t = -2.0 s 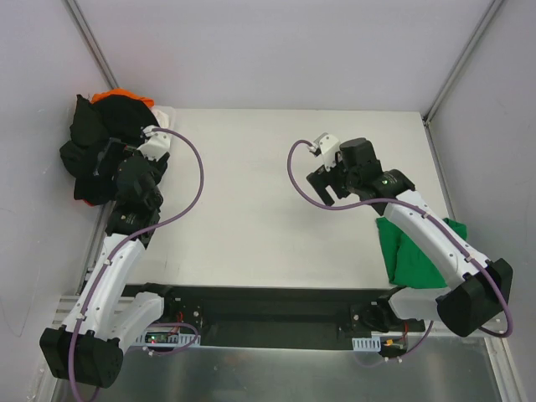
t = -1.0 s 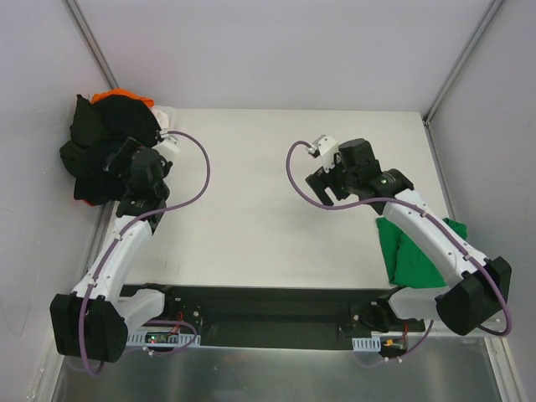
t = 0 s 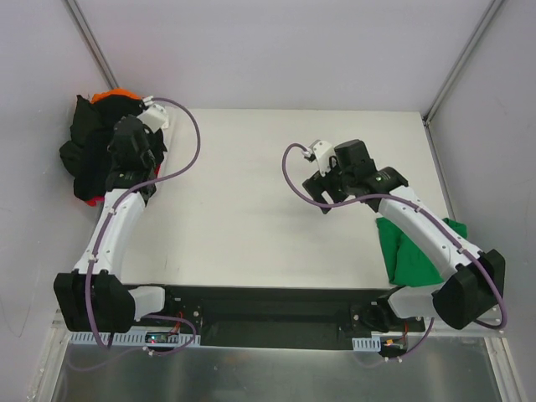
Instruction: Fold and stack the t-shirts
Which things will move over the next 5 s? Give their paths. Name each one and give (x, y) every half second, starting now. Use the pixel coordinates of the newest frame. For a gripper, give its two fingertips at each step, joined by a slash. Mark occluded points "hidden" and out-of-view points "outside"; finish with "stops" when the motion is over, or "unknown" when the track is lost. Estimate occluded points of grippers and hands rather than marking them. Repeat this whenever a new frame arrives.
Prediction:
black t-shirt with graphic print: (117, 138) (145, 125) (182, 123) (241, 136) (254, 133) (251, 126) (263, 146) (264, 166) (257, 175) (250, 182) (245, 187)
plain black t-shirt: (94, 157) (97, 164) (104, 184) (112, 212) stops
robot's left gripper: (113, 134)/(114, 135) (163, 68)/(164, 68) (181, 14)/(183, 14) outside (246, 19)/(247, 20) (256, 29)/(257, 30) (253, 22)/(254, 23) (261, 82)/(262, 83) (233, 99)/(234, 100) (213, 124)/(213, 125) (194, 129)/(203, 142)
robot's right gripper: (315, 203)/(336, 182) (316, 202)/(337, 181) (333, 191)/(357, 172) (343, 191)/(367, 174) (350, 192)/(375, 176) (360, 189)/(386, 174) (363, 188)/(390, 174) (365, 192)/(392, 179) (364, 194)/(391, 180) (348, 201)/(372, 185) (344, 205)/(366, 187)

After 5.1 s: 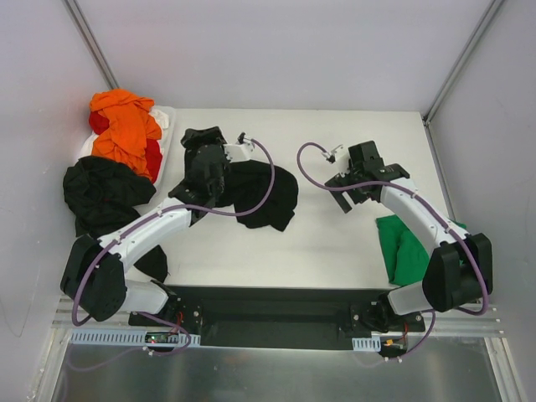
black t-shirt with graphic print: (245, 188) (239, 189) (238, 192) (237, 195) stops
robot's left gripper: (188, 129)/(200, 146) (160, 123)/(176, 145) (160, 151)/(170, 176) (156, 169)/(162, 196) (138, 145)/(164, 164) (161, 173)/(178, 197) (160, 164)/(179, 187) (146, 156)/(169, 175) (137, 154)/(161, 172) stops
robot's right gripper: (343, 205)/(366, 188) (342, 207)/(364, 189) (342, 211)/(363, 193) (342, 211)/(363, 193) (341, 214)/(361, 196) (334, 209)/(354, 191) (293, 208)/(306, 185) (280, 211)/(292, 186) (272, 207)/(283, 183) (266, 206)/(275, 185) (267, 201)/(269, 197)

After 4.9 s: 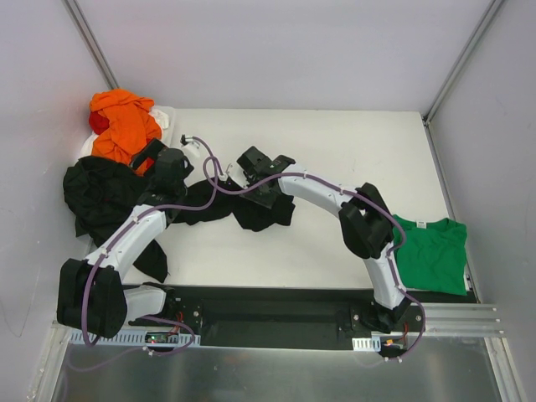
black t-shirt with graphic print: (234, 198) (238, 200) (263, 206) (271, 207) stops
robot's left gripper: (135, 154)/(159, 172) (136, 157)/(160, 175) (138, 157)/(163, 173) (140, 163)/(164, 180) (140, 164)/(164, 181) (141, 167)/(165, 184) (142, 168)/(166, 185) (143, 169)/(166, 186) (143, 169)/(166, 186) (143, 171)/(166, 187) (159, 166)/(184, 184)
robot's right gripper: (266, 204)/(270, 194) (279, 204)/(279, 203) (319, 200)/(319, 200) (322, 205)/(329, 188) (316, 207)/(324, 189) (307, 213)/(317, 198) (305, 207)/(315, 194) (309, 205)/(319, 194) (311, 210)/(320, 199) (314, 208)/(317, 205) (315, 207)/(315, 207)

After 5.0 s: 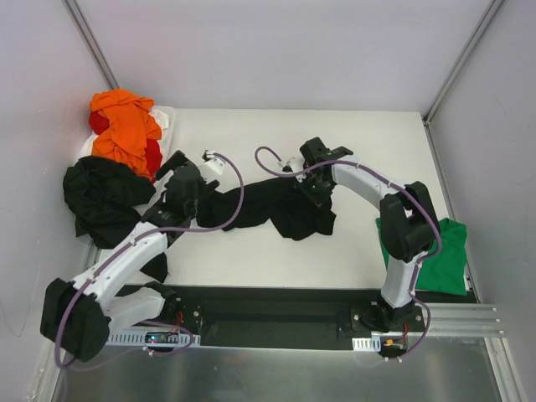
black t-shirt with graphic print: (271, 207) (273, 207) (275, 208) (275, 208) (275, 208) (275, 208) (276, 206) (278, 203) (280, 205) (283, 209) (283, 209)
robot's left gripper: (164, 164)/(188, 182) (205, 183)/(221, 209) (225, 202)/(233, 230) (229, 207)/(235, 235) (234, 206)/(239, 234) (232, 210)/(234, 219) (231, 208)/(231, 208) (213, 182)/(213, 183) (194, 169)/(202, 180) (202, 174)/(203, 176) (212, 156)/(227, 178)
robot's right gripper: (315, 207)/(315, 207) (319, 207)/(319, 207) (321, 207)/(321, 207) (321, 207)/(321, 207) (321, 207)/(321, 207) (321, 207)/(321, 207) (322, 207)/(322, 207) (329, 207)/(329, 207) (339, 205)/(339, 205) stops

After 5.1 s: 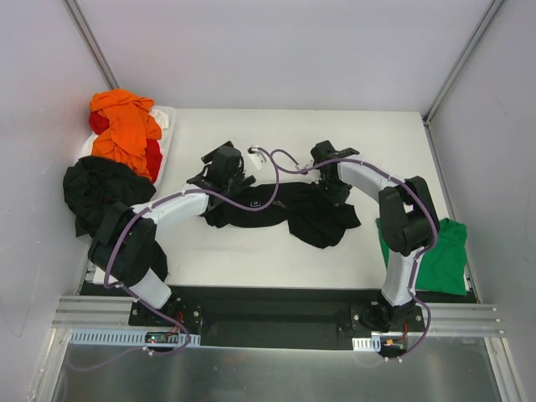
black t-shirt with graphic print: (283, 209) (283, 209) (283, 209) (283, 209) (283, 208) (282, 203) (280, 191) (277, 174) (279, 160) (281, 145) (277, 145)
robot's left gripper: (215, 156)/(230, 179) (216, 157)/(233, 179) (223, 168)/(239, 188) (231, 182)/(234, 185) (230, 181)/(230, 182) (215, 158)/(216, 159) (200, 135)/(201, 136) (189, 111)/(190, 112) (175, 85)/(176, 85) (163, 71)/(164, 71) (145, 77)/(147, 77)
robot's right gripper: (339, 206)/(340, 206) (341, 204)/(341, 204) (341, 205)/(341, 204) (341, 205)/(341, 204) (343, 203)/(343, 203) (351, 188)/(351, 188) (358, 166)/(358, 166) (370, 139)/(370, 139) (383, 105)/(383, 105) (401, 80)/(401, 80) (440, 73)/(440, 73)

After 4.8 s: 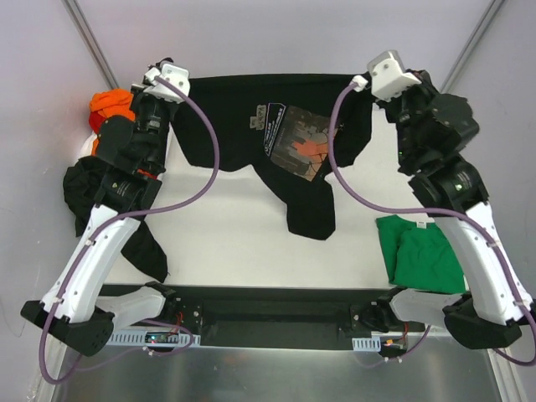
black t-shirt with graphic print: (281, 136) (272, 159) (157, 225) (158, 211) (171, 197) (223, 170) (244, 173) (242, 192) (241, 198) stops
plain black t-shirt: (111, 214) (111, 214) (111, 214) (107, 212) (102, 209) (102, 209) (102, 208) (102, 204) stops
robot's left gripper: (146, 69)/(148, 69) (134, 86)/(136, 86) (73, 112)/(75, 112) (120, 105)/(121, 105) (186, 77)/(187, 78) (190, 30)/(191, 30) (208, 137)/(209, 138) (198, 163)/(199, 163) (204, 171)/(205, 171) (207, 174)/(207, 174) (208, 177)/(209, 177)
robot's right gripper: (428, 72)/(428, 72) (444, 90)/(445, 90) outside (437, 120)/(438, 120) (391, 141)/(391, 141) (379, 153)/(379, 153) (369, 164)/(369, 164) (342, 168)/(342, 168) (294, 172)/(309, 161) (282, 176)/(294, 167) (282, 177)/(293, 168)

